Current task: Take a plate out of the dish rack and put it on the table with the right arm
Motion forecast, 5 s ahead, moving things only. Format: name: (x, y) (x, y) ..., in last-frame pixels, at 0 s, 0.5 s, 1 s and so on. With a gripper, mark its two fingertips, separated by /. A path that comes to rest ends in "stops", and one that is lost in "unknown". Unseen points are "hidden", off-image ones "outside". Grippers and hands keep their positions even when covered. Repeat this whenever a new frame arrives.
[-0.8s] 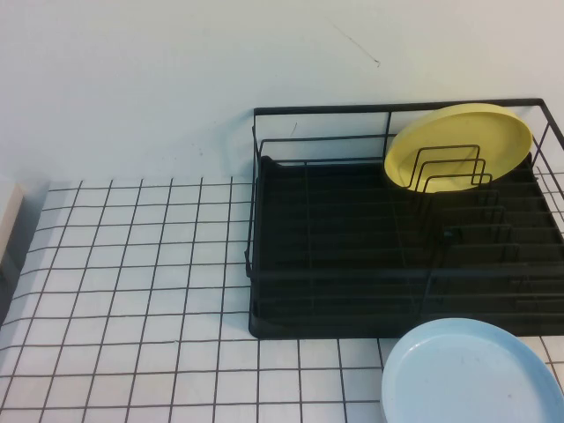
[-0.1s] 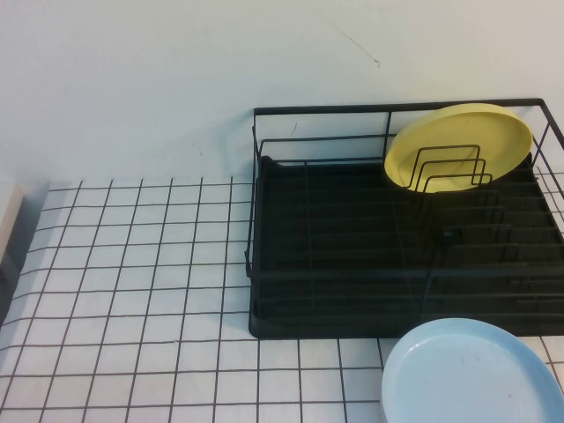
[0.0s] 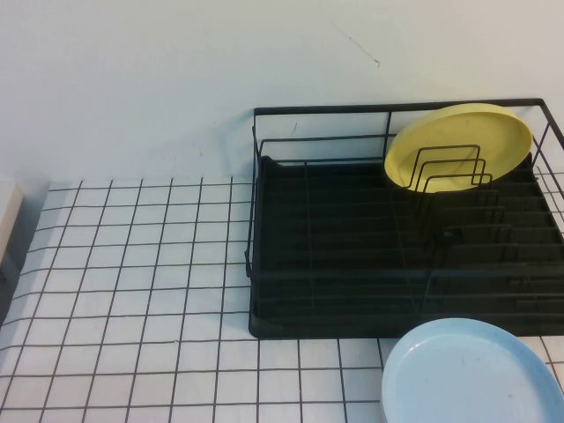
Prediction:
yellow plate: (458, 147) (458, 147) (458, 147) (458, 147) (458, 147) (458, 147) (458, 147) (458, 147) (457, 146) (457, 144) (449, 72)
right gripper: outside outside outside outside outside outside outside (489, 158)/(515, 135) (500, 147)/(517, 136) (511, 136)/(519, 138) (520, 52)/(530, 62)

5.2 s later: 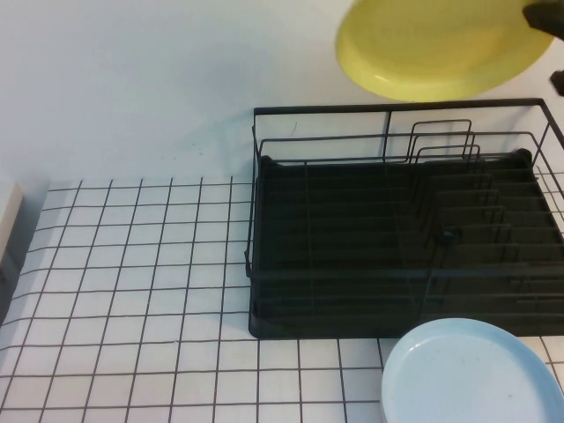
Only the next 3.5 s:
yellow plate: (446, 36) (494, 294) (493, 368) (480, 374) (475, 387) stops
right gripper: (523, 11)/(535, 24) outside outside (553, 398)/(561, 412) outside outside outside outside

